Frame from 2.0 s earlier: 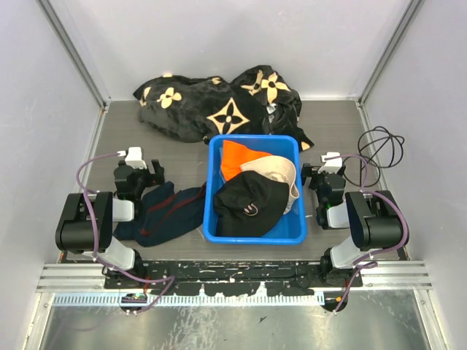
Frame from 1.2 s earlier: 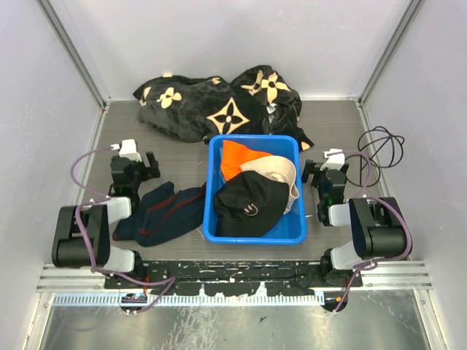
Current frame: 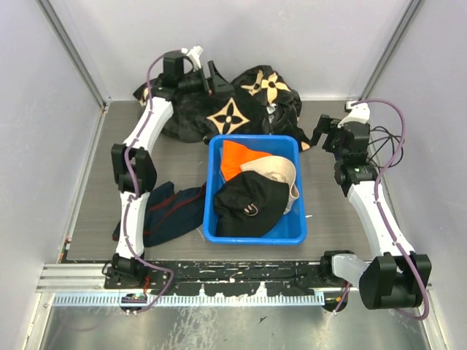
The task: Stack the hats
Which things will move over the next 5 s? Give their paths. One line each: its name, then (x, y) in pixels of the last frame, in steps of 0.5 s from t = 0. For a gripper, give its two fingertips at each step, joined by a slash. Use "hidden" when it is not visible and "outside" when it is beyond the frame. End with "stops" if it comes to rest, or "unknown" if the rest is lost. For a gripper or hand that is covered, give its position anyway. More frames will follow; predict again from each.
black flower-patterned blanket: (223, 107) (223, 107) (221, 108) (199, 116) (163, 125) (152, 126) (152, 125) (151, 119) (151, 113) stops
robot's left gripper: (220, 92)/(232, 88) (235, 106)/(246, 99) (202, 112)/(218, 104) (155, 122)/(170, 111) (112, 140)/(128, 127) (152, 144)/(170, 135) (164, 166)/(182, 158) (166, 150)/(184, 142) (166, 134)/(180, 121) (163, 99)/(175, 88) (162, 128)/(177, 118)
robot's right gripper: (317, 130)/(343, 136) (323, 131)/(351, 137) (326, 133)/(354, 139) (325, 129)/(353, 135) (308, 132)/(336, 135) (306, 139)/(334, 142) (306, 141)/(334, 144) (302, 148)/(328, 151) (279, 187)/(303, 185) (258, 235)/(278, 227) (253, 265)/(272, 254)

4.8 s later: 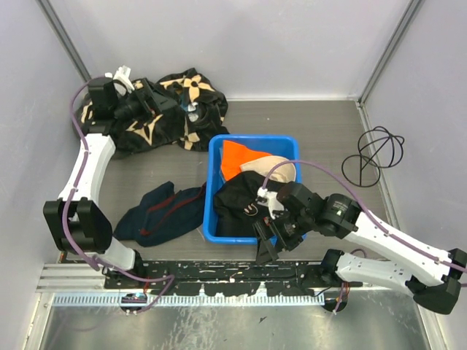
blue plastic bin: (255, 190) (252, 179) (256, 168) (263, 153) (268, 138) (268, 123) (267, 117) stops
navy garment with red trim: (167, 214) (167, 214) (167, 214) (167, 214) (167, 214) (167, 214) (167, 214) (167, 214) (157, 209) (122, 209) (110, 206)
beige bucket hat: (271, 179) (269, 169) (273, 158) (276, 143) (280, 129) (280, 114) (279, 108) stops
black smiley bucket hat: (250, 204) (248, 194) (252, 182) (258, 165) (262, 149) (263, 133) (262, 125) stops
orange hat: (245, 162) (243, 153) (246, 144) (250, 130) (254, 116) (256, 102) (256, 96) stops
robot's left gripper: (162, 111)/(175, 102) (165, 172)/(183, 162) (191, 182)/(210, 174) (193, 160)/(212, 152) (206, 152)/(224, 143) (197, 150)/(216, 142) (183, 156)/(200, 145) (211, 209)/(211, 209) (197, 214)/(197, 214) (150, 197)/(150, 197) (140, 175)/(140, 175)
robot's right gripper: (257, 262)/(275, 251) (239, 260)/(261, 254) (232, 243)/(257, 239) (252, 222)/(278, 221) (242, 197)/(267, 197) (243, 176)/(267, 178) (242, 164)/(266, 165) (249, 147)/(274, 148) (258, 157)/(283, 158) (263, 157)/(288, 158) (266, 156)/(292, 157)

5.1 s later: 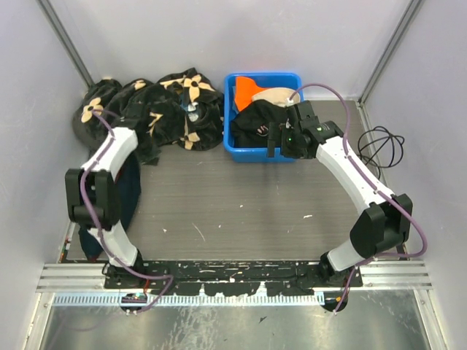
black wire hat stand: (373, 156) (373, 156) (373, 156) (373, 156) (373, 156) (372, 157) (373, 157) (367, 148) (364, 107) (322, 92) (269, 90)
robot's left gripper: (156, 164)/(157, 164) (225, 166)/(237, 164) (251, 167)/(263, 168) (239, 178)/(251, 180) (232, 177)/(244, 177) (227, 178)/(239, 178) (226, 181)/(237, 180) (222, 181)/(233, 180) (215, 176)/(227, 174) (205, 171)/(217, 169) (173, 160)/(186, 154)
robot's right gripper: (269, 155)/(295, 157) (298, 142)/(323, 149) (349, 117)/(378, 129) (388, 119)/(414, 135) (390, 125)/(412, 142) (381, 137)/(400, 152) (386, 139)/(396, 147) (380, 137)/(389, 145) (380, 93)/(391, 101) (339, 85)/(350, 91) (294, 78)/(304, 80)

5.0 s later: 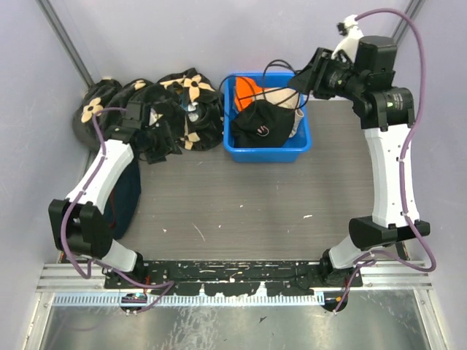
blue plastic bin: (266, 117) (266, 117) (266, 117) (266, 117) (266, 117) (266, 117) (266, 117) (266, 117) (266, 117) (267, 117) (276, 118)
black wire hat stand: (263, 90) (225, 146) (225, 169) (222, 188) (224, 186) (225, 182) stops
beige bucket hat: (279, 108) (279, 108) (279, 108) (279, 108) (279, 108) (279, 108) (279, 108) (279, 108) (279, 108) (279, 108) (288, 112)
orange hat: (256, 96) (256, 96) (256, 96) (256, 96) (256, 96) (256, 96) (256, 96) (256, 96) (256, 96) (257, 96) (271, 98)
robot's left gripper: (167, 159)/(180, 152) (147, 158)/(162, 149) (148, 161)/(162, 152) (150, 163)/(164, 153) (151, 164)/(165, 155) (152, 164)/(166, 155) (153, 167)/(167, 158) (153, 167)/(167, 158) (152, 167)/(166, 159) stops
robot's right gripper: (288, 82)/(298, 84) (236, 129)/(247, 126) (223, 153)/(234, 148) (217, 171)/(228, 165) (219, 171)/(230, 164) (221, 170)/(232, 165) (218, 162)/(239, 153) (269, 123)/(290, 125) (299, 124)/(316, 128) (302, 127)/(316, 131) (297, 135)/(301, 136)

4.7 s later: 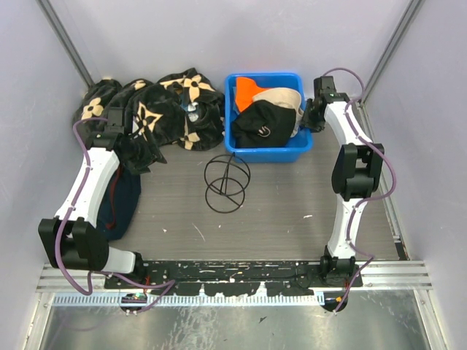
blue plastic bin: (268, 117) (283, 119) (296, 119) (305, 113) (313, 109) stops
beige bucket hat: (279, 108) (298, 116) (312, 120) (318, 116) (323, 113) (323, 114) (323, 114) (323, 114) (323, 114) (322, 113) (320, 77)
black smiley bucket hat: (263, 125) (274, 127) (283, 125) (288, 115) (292, 107) (292, 108) (292, 108) (292, 108) (292, 108) (291, 108) (292, 93)
orange hat: (257, 96) (285, 99) (307, 101) (321, 102) (333, 102) (333, 104) stops
robot's left gripper: (150, 169)/(165, 161) (150, 173)/(165, 164) (151, 175)/(165, 166) (150, 174)/(165, 166) (151, 173)/(166, 165) (162, 163)/(176, 153) (160, 160)/(176, 150) (160, 161)/(176, 152) stops
robot's right gripper: (303, 130)/(309, 131) (300, 147)/(304, 150) (302, 146)/(303, 151) (287, 122)/(286, 132) (292, 116)/(295, 132) (304, 108)/(311, 124) (341, 95)/(348, 104) (338, 118)/(344, 124) (331, 124)/(337, 130) (329, 126)/(329, 126) (329, 58)/(329, 58)

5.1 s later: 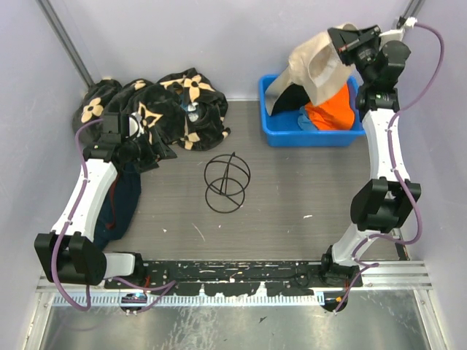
beige bucket hat: (320, 64) (252, 83) (202, 109) (203, 133) (204, 157) (210, 170) (221, 173) (231, 174) (235, 177) (235, 180) (232, 182)
robot's left gripper: (159, 165)/(175, 155) (147, 165)/(163, 152) (155, 183)/(161, 165) (156, 177)/(160, 159) (156, 176)/(160, 159) (156, 176)/(160, 159) (158, 176)/(163, 159) (160, 173)/(165, 157) (163, 175)/(168, 158) stops
robot's right gripper: (328, 31)/(328, 31) (260, 28)/(260, 28) (202, 77)/(202, 77) (192, 111)/(192, 111) (207, 123)/(207, 123) (221, 146)/(221, 146) (239, 162)/(239, 162) (258, 173)/(258, 173) (261, 175)/(261, 176) (260, 176)/(260, 177) (258, 175)/(265, 182)

